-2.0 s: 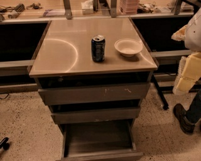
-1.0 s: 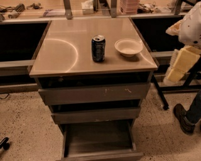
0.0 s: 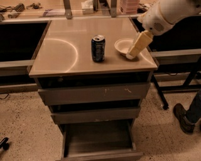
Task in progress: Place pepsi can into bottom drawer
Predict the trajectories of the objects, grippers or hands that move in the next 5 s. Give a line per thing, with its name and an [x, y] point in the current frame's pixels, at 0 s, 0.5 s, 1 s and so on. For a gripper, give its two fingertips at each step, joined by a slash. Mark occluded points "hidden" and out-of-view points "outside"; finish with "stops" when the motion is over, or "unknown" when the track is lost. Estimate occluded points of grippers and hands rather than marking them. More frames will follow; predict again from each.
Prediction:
blue pepsi can: [98, 49] [98, 49] [98, 49] [98, 49] [98, 49] [98, 49] [98, 49] [98, 51] [100, 58] [103, 70] [102, 77]
yellow robot gripper: [129, 58]/[138, 19] [116, 51]/[125, 17] [106, 49]/[115, 18] [99, 52]/[107, 22] [95, 55]/[101, 27] [92, 55]/[97, 33] [92, 51]/[94, 38] [92, 54]/[94, 40] [94, 61]/[95, 46] [96, 74]/[97, 57] [95, 81]/[96, 64]

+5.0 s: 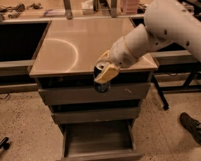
blue pepsi can: [102, 77] [101, 102] [101, 130] [102, 147] [102, 146] [103, 144] [104, 140] [105, 140] [106, 140] [107, 141] [108, 141]
yellow robot gripper: [95, 81]/[96, 64] [95, 106]/[95, 91] [96, 135]/[96, 119] [97, 152]/[96, 137] [98, 150]/[97, 136] [99, 148]/[98, 135] [100, 144]/[100, 132] [101, 145]/[100, 133] [102, 146]/[101, 134] [105, 146]/[103, 134] [106, 145]/[105, 134]

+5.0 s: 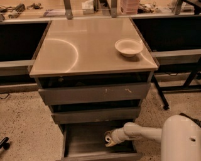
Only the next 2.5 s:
yellow robot gripper: [106, 145]/[105, 134] [106, 143]/[104, 132] [106, 142]/[105, 131] [106, 142]/[105, 131] [108, 146]/[106, 127] [109, 150]/[106, 123]

